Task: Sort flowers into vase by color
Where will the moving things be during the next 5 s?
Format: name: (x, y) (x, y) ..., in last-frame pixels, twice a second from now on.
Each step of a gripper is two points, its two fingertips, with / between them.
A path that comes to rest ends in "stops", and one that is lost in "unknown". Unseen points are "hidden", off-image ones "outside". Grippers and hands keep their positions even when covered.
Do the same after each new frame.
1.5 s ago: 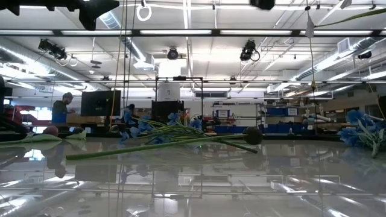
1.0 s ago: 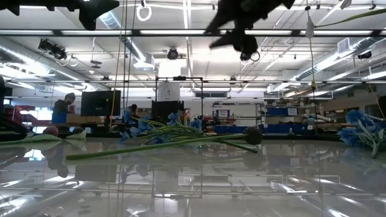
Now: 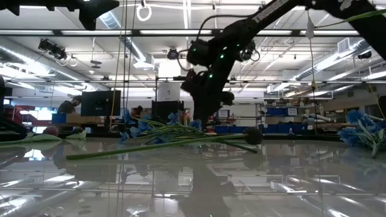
red flower with thin stem: (229, 136) (229, 136) (229, 136) (231, 136) (234, 136) (236, 137) (236, 137) (232, 129) (209, 93) (238, 38) (294, 12)
robot's right gripper: (195, 123)/(202, 124) (202, 142)/(208, 142) (219, 134)/(221, 134) (206, 120)/(212, 122) (193, 115)/(198, 117) (208, 127)/(212, 128) (221, 138)/(226, 138) (223, 145)/(228, 145) (207, 117)/(207, 117) (211, 19)/(211, 19) outside

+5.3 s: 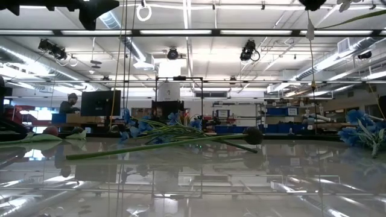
white blossom branch: (344, 17) (348, 13) (357, 15) (360, 16) (361, 17) (359, 19) stops
robot's left gripper: (119, 3)/outside (119, 3)/outside (119, 3)/outside (119, 3)/outside (119, 3)/outside (119, 3)/outside (119, 3)/outside (119, 3)/outside outside outside (87, 86)/(100, 73)
robot's right gripper: outside outside outside outside outside outside (246, 14)/(248, 23) (196, 53)/(201, 61) (181, 45)/(186, 55) (180, 44)/(184, 50) (185, 48)/(187, 51)

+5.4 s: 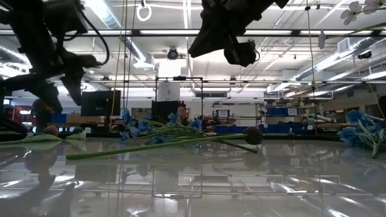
pink tulip with green leaves: (34, 137) (34, 137) (34, 138) (56, 125) (79, 111) (120, 77) (166, 37) (182, 32) (224, 18) (311, 14) hidden
robot's left gripper: (63, 111)/(81, 106) (38, 128)/(52, 131) (40, 134)/(53, 138) (52, 139)/(53, 140) (87, 115)/(87, 115) (155, 26)/(155, 26) outside outside outside outside outside
robot's right gripper: (192, 52)/(194, 55) (194, 52)/(195, 55) (199, 52)/(201, 55) (198, 53)/(200, 57) (195, 50)/(197, 53) (173, 12)/(181, 31) outside/(186, 16) (183, 11)/(185, 14) (221, 16)/(222, 17) outside outside

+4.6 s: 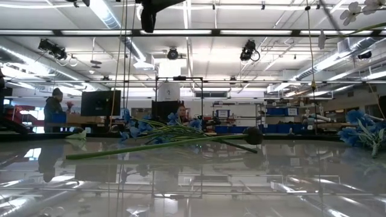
white blossom branch: (357, 20) (357, 20) (369, 15) (360, 13) (360, 17) (363, 22) (364, 24) (372, 20) (372, 21) (363, 20) (364, 24)
robot's left gripper: outside outside outside outside outside outside (198, 2)/outside stops

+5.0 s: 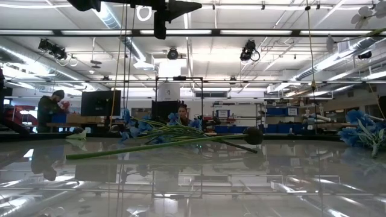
white blossom branch: (364, 24) (367, 23) (365, 33) (367, 36) (367, 38) (367, 38) (367, 38) (366, 38) (366, 39) (368, 38) (373, 36)
robot's left gripper: (200, 3)/outside (200, 6)/outside (200, 8)/outside outside outside outside outside outside outside outside outside

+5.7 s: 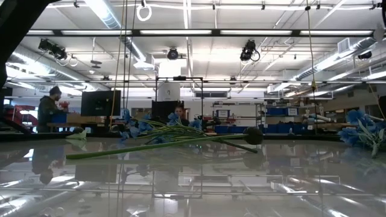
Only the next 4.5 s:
pink tulip with green leaves: hidden hidden hidden hidden hidden hidden hidden hidden (369, 8) (320, 28)
robot's left gripper: outside outside outside (355, 50)/(377, 32) (260, 14)/(269, 5) (184, 8)/outside outside outside outside outside
robot's right gripper: outside outside outside outside outside outside outside outside outside (383, 45)/(382, 45)

